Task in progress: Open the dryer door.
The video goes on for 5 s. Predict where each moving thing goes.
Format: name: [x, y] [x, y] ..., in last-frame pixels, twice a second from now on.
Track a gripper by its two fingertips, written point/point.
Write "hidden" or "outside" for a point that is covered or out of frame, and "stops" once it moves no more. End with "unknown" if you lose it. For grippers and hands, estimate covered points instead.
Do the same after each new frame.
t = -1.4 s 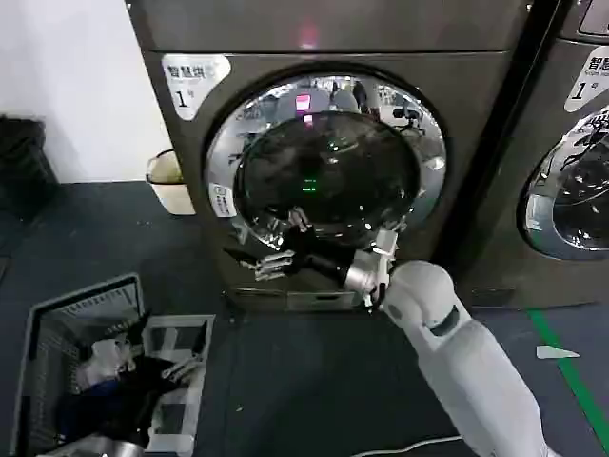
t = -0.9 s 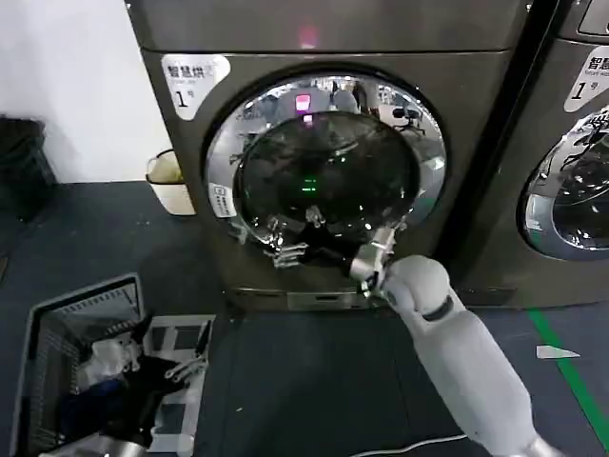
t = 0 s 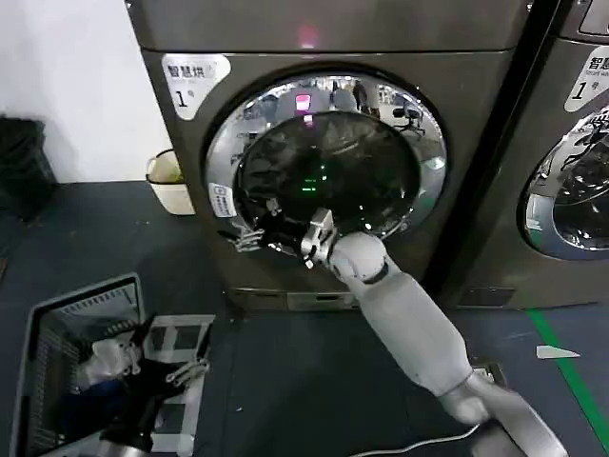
round glass dryer door: [326, 162] [324, 169] [322, 177] [324, 199] [337, 217] [346, 229] [357, 239] [376, 253] [407, 269] [466, 280] [526, 289]
left gripper: [154, 312]/[212, 323] [147, 316]/[205, 323] [141, 319]/[197, 323] [124, 296]/[174, 310] [98, 268]/[147, 275] [156, 241]/[195, 255] [223, 233]/[254, 258] [283, 252]/[309, 289] [338, 276]/[360, 324] [399, 291]/[423, 343] [462, 304]/[490, 358]
right gripper: [218, 232]/[247, 197] [209, 249]/[239, 206] [200, 266]/[231, 215] [229, 314]/[237, 248] [269, 363]/[261, 283] [303, 382]/[296, 298] [362, 369]/[359, 298] [465, 335]/[459, 280] [561, 307]/[549, 262] outside outside

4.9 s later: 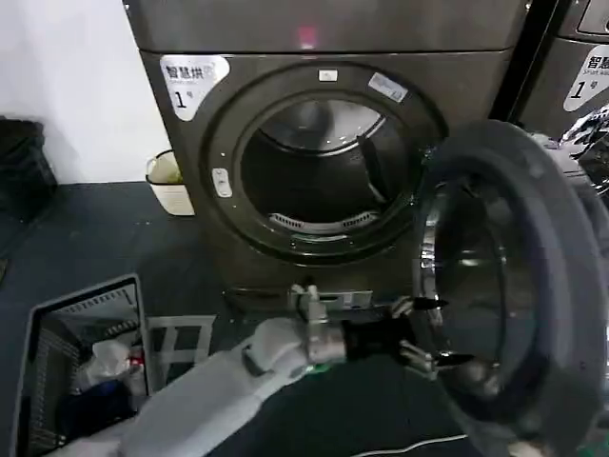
round glass dryer door: [514, 289] [542, 274] [551, 252] [552, 239] [552, 228] [552, 222] stops
left gripper: [448, 303]/[474, 358] [509, 295]/[543, 349] [524, 279]/[559, 330] [516, 260]/[552, 308] [506, 240]/[543, 287] [489, 223]/[526, 273] [424, 231]/[455, 285] [285, 269]/[297, 319] [157, 307]/[157, 356] [99, 326]/[89, 383] [81, 336]/[69, 394]

